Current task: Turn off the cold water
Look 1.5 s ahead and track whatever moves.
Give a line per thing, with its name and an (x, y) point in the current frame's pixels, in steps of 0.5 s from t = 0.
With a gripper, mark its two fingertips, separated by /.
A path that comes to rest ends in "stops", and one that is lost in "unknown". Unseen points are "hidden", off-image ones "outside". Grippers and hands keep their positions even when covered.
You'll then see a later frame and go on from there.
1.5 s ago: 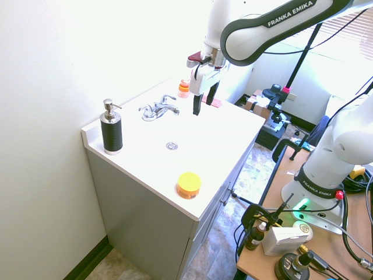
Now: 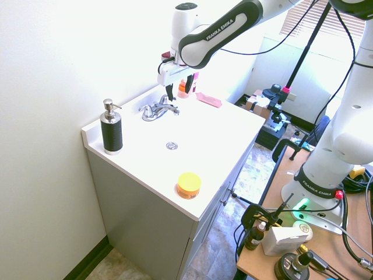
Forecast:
robot gripper: (171, 100)/(186, 93) (176, 99)/(192, 92) (177, 96)/(192, 90) (173, 94)/(188, 85)

